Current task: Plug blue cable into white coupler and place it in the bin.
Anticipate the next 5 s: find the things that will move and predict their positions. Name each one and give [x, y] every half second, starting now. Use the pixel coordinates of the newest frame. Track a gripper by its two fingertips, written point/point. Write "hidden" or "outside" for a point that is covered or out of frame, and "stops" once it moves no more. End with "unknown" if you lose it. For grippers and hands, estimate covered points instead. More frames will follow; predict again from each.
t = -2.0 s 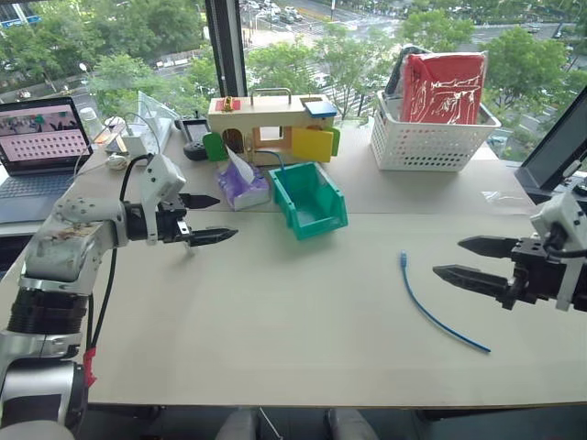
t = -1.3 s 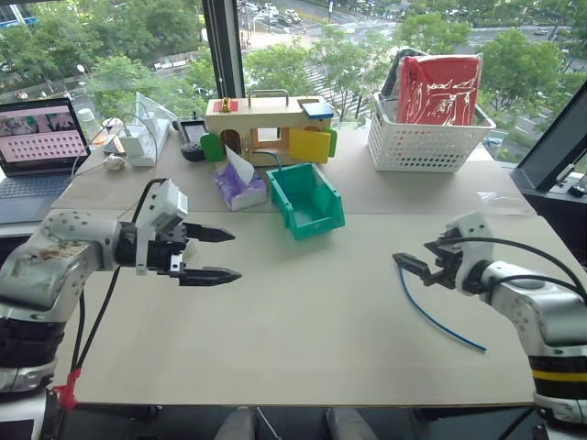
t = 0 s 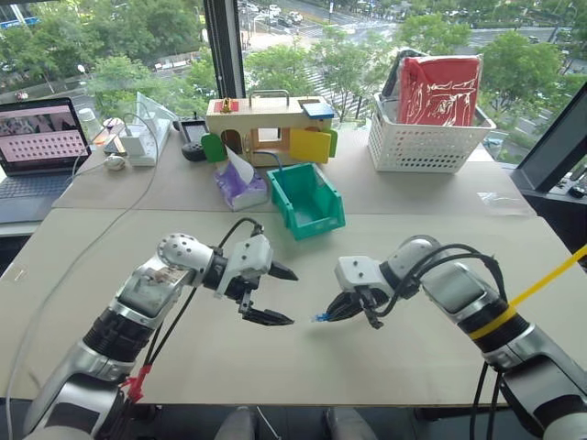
blue network cable: [365, 299] [368, 296] [369, 297] [369, 290] [370, 280] [371, 269] [374, 266] stops
left gripper: [294, 322]/[299, 280] [309, 329]/[307, 290] [325, 333]/[318, 298] [328, 319]/[323, 298] [333, 305]/[328, 291] [338, 291]/[334, 284] [340, 291]/[337, 285] [339, 293]/[336, 287] [339, 294]/[336, 287] [342, 292]/[339, 285] [330, 285]/[324, 271]
right gripper: [326, 320]/[327, 313] [336, 313]/[341, 295] [346, 308]/[355, 278] [348, 301]/[357, 275] [350, 290]/[354, 274] [351, 279]/[351, 273] [341, 281]/[341, 275] [329, 285]/[329, 279] [325, 286]/[325, 280] [340, 281]/[339, 275] [348, 277]/[346, 272]

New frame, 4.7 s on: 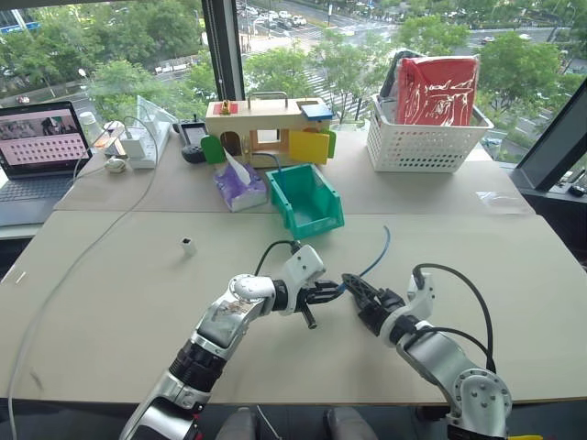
blue network cable: [372, 266] [379, 263] [385, 259] [374, 258] [369, 258] [382, 258] [400, 258] [408, 258] [398, 260] [397, 263] [396, 254]
small white coupler: [188, 246] [188, 246] [188, 246] [188, 246] [188, 246] [230, 257] [301, 277] [358, 293] [360, 295] [360, 296] [365, 297]
left gripper: [342, 291]/[339, 285] [322, 280]/[313, 262] [302, 268]/[287, 239] [225, 225]/[198, 207] [205, 242]/[177, 232] [247, 264]/[226, 254] [313, 286]/[298, 276] [367, 304]/[357, 294] [370, 307]/[360, 297] [370, 309]/[361, 299] [375, 309]/[366, 300]
right gripper: [344, 279]/[342, 273] [350, 277]/[349, 271] [356, 274]/[356, 268] [347, 275]/[347, 269] [344, 276]/[343, 269] [355, 276]/[354, 269] [370, 276]/[369, 269] [378, 277]/[378, 270] [370, 282]/[371, 274] stops

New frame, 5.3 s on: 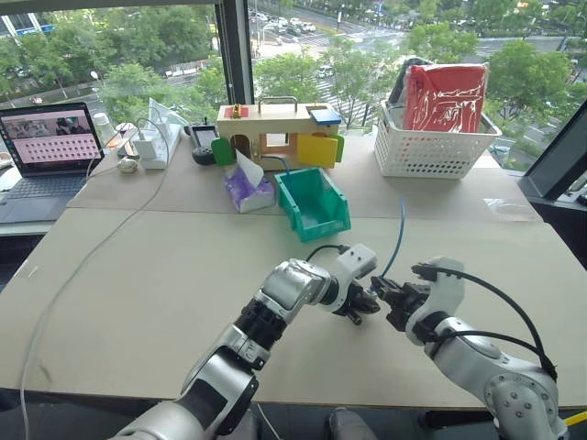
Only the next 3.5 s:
blue network cable: [396, 252] [393, 254] [388, 254] [386, 256] [382, 211] [356, 131] [288, 188] [288, 188]
small white coupler: [369, 297] [368, 299] [367, 301] [365, 305] [355, 264] [329, 185] [301, 220] [301, 220]
left gripper: [381, 309]/[371, 300] [381, 312]/[371, 302] [380, 314]/[371, 304] [374, 316]/[360, 299] [356, 312]/[337, 284] [325, 298]/[305, 271] [274, 277]/[247, 255] [237, 255]/[206, 234]
right gripper: [372, 283]/[371, 277] [371, 287]/[371, 280] [370, 290]/[369, 284] [370, 293]/[368, 287] [361, 250]/[360, 243] [336, 164]/[339, 156] [316, 191]/[338, 179] [375, 248]/[399, 226]

